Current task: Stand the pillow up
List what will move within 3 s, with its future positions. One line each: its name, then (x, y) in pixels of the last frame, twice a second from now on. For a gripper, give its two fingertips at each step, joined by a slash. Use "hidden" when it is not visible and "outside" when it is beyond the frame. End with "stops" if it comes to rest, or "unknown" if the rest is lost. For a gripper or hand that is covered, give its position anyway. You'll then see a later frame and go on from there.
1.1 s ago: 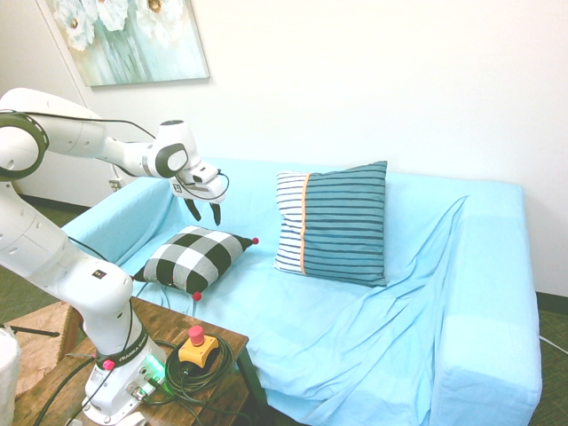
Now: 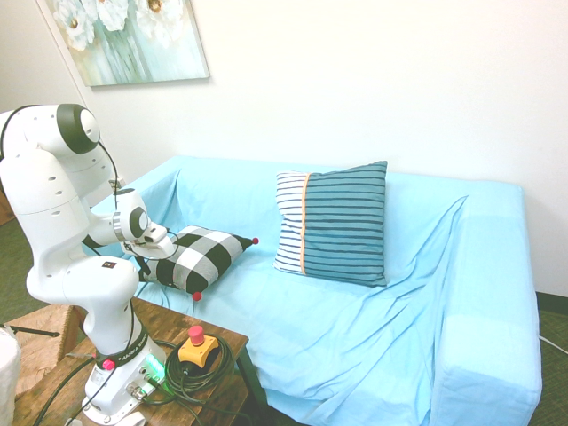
black and white checkered pillow: (193, 258) (195, 256) (196, 254) (201, 242) (212, 226) (224, 216) (229, 213)
gripper: (169, 273)/(151, 270) (172, 305)/(155, 301) (178, 292)/(162, 287) (187, 257)/(173, 253) (200, 221)/(185, 218) (221, 189)/(206, 186) (223, 193)/(208, 191)

